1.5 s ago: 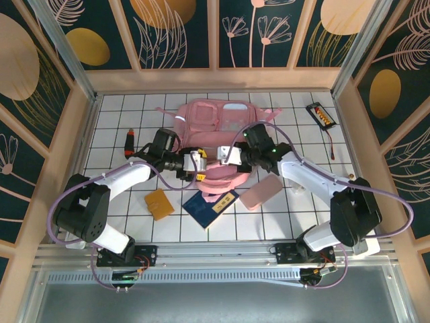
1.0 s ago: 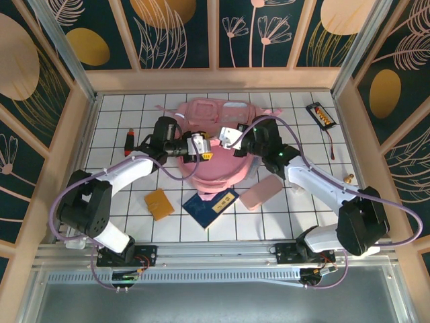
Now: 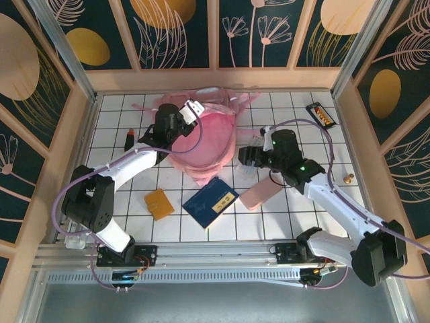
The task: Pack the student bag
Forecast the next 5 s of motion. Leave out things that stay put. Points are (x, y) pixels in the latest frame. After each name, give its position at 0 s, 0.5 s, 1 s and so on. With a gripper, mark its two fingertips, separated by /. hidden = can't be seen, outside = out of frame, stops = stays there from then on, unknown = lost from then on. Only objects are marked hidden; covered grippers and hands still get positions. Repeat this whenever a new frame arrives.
blue book with yellow label: (210, 204) (209, 204) (208, 203) (206, 203) (212, 200) (217, 198) (219, 199) (221, 200) (219, 201) (216, 201) (214, 196)
robot's left gripper: (190, 108)/(191, 109) (192, 111)/(193, 111) (194, 114)/(195, 115) (194, 115)/(197, 119) (201, 119)/(210, 136) (193, 171)/(203, 181) (198, 183)/(206, 190) (200, 190)/(208, 192) stops
robot's right gripper: (240, 152)/(257, 152) (226, 193)/(236, 189) (230, 194)/(230, 194) (230, 191)/(230, 191) (230, 183)/(230, 183) (227, 178)/(227, 178) (226, 172)/(226, 172) (235, 175)/(246, 174) (239, 181)/(247, 182) (237, 184)/(237, 184) (228, 175)/(228, 175)

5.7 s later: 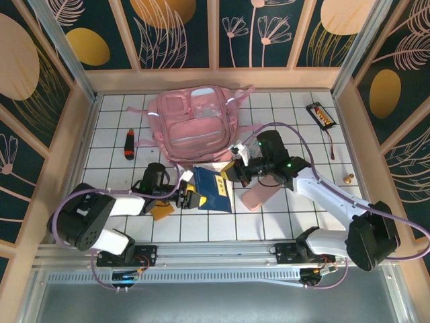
blue book with yellow label: (212, 189) (212, 189) (216, 171) (217, 159) (218, 145) (223, 132) (232, 124) (242, 117) (244, 122) (247, 124) (248, 127)
robot's left gripper: (201, 193)/(206, 199) (204, 186)/(204, 187) (208, 168)/(208, 169) (209, 165)/(209, 166) (208, 142)/(208, 143) (206, 128)/(206, 129) (198, 121)/(205, 133) (197, 153)/(202, 169) (203, 148)/(205, 159) (204, 152)/(204, 163) (207, 155)/(207, 158)
robot's right gripper: (222, 174)/(222, 174) (223, 171)/(228, 164) (227, 187)/(230, 171) (227, 183)/(228, 177) (236, 160)/(237, 150) (234, 148)/(233, 146) (238, 138)/(238, 137) (255, 131)/(255, 131) (254, 138)/(254, 138) (257, 139)/(258, 139) (258, 141)/(258, 141)

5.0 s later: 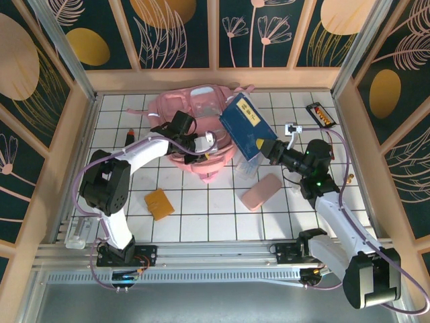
pink backpack: (196, 129) (196, 129) (196, 129) (196, 128) (199, 126) (200, 126) (201, 126) (202, 127) (204, 129) stops
blue book with yellow label: (248, 127) (267, 124) (278, 123) (277, 124) (269, 126) (231, 148) (204, 115) (196, 115) (195, 118) (198, 123) hidden
robot's left gripper: (207, 155)/(207, 158) (219, 138)/(222, 149) (226, 139)/(229, 148) (223, 148)/(223, 149) (224, 124)/(224, 124) (216, 91)/(216, 92) (217, 88)/(217, 88) (219, 87)/(219, 87) (220, 85)/(220, 85) (218, 90)/(218, 90) (182, 83)/(200, 86)
robot's right gripper: (258, 141)/(258, 141) (268, 140)/(269, 140) (283, 137)/(284, 137) (282, 137)/(283, 138) (275, 140)/(275, 140) (242, 155)/(243, 156) (214, 122)/(214, 123) (206, 119)/(206, 120) (204, 116)/(205, 120) (223, 122)/(227, 138) (243, 132)/(257, 137)

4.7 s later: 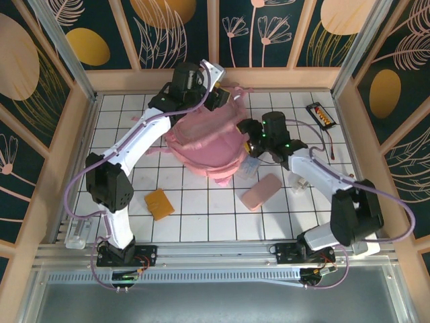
pink backpack: (206, 132) (204, 131) (204, 131) (204, 131) (204, 131) (203, 130) (199, 126) (202, 123) stops
robot's left gripper: (217, 85)/(226, 92) (152, 107)/(167, 102) (154, 143)/(160, 139) (155, 144)/(160, 141) (192, 134)/(198, 143) (195, 154)/(195, 170) (195, 156)/(195, 165) (213, 142)/(214, 148) (155, 122)/(165, 123) (156, 143)/(164, 144) (161, 146)/(167, 150)
robot's right gripper: (238, 128)/(244, 144) (225, 138)/(239, 136) (193, 139)/(207, 134) (204, 139)/(218, 135) (248, 137)/(263, 141) (240, 143)/(245, 146) (235, 130)/(235, 130) (244, 121)/(249, 124) (229, 106)/(237, 106) (179, 128)/(185, 126) (175, 134)/(180, 133)

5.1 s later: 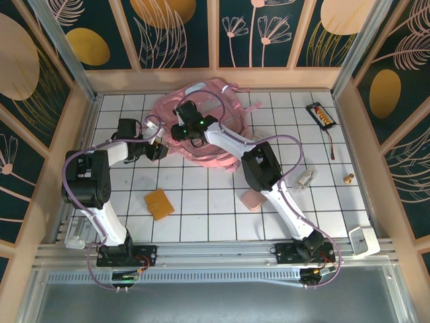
pink backpack: (201, 123) (201, 123) (201, 124) (201, 124) (201, 124) (202, 124) (202, 123) (207, 122) (207, 125) (207, 132) (208, 133)
clear plastic ruler set case: (254, 155) (254, 155) (254, 155) (254, 155) (254, 155) (254, 155) (254, 155) (261, 156) (261, 157) (267, 157) (269, 157)
robot's left gripper: (161, 145)/(167, 150) (159, 148)/(167, 153) (158, 145)/(166, 152) (166, 154)/(173, 160) (137, 138)/(148, 139) (141, 143)/(150, 137) (150, 152)/(158, 148) (168, 157)/(175, 159) (180, 158)/(187, 162) (182, 158)/(188, 163) (184, 161)/(191, 166)
robot's right gripper: (175, 134)/(180, 133) (177, 133)/(177, 133) (175, 120)/(175, 120) (176, 108)/(176, 108) (176, 140)/(183, 137) (181, 147)/(187, 144) (185, 143)/(185, 143) (194, 124)/(194, 124) (192, 127)/(192, 127) (196, 140)/(196, 140) (195, 141)/(195, 141)

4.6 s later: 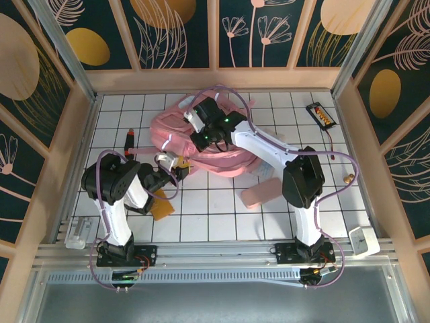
robot's left gripper: (184, 158)/(190, 163) (183, 161)/(190, 166) (187, 162)/(192, 165) (188, 162)/(193, 166) (190, 163)/(193, 165) (192, 164)/(192, 164) (190, 165)/(190, 166) (195, 170)/(195, 170) (204, 175)/(204, 175) (211, 177)/(211, 178) (211, 178)/(211, 178)
robot's right gripper: (195, 141)/(195, 141) (195, 141)/(195, 141) (195, 141)/(195, 141) (194, 142)/(194, 142) (192, 143)/(192, 143) (191, 145)/(191, 145) (190, 148)/(190, 148) (185, 154)/(185, 154) (180, 157)/(184, 153) (215, 159)/(222, 157) (206, 176)/(212, 175)

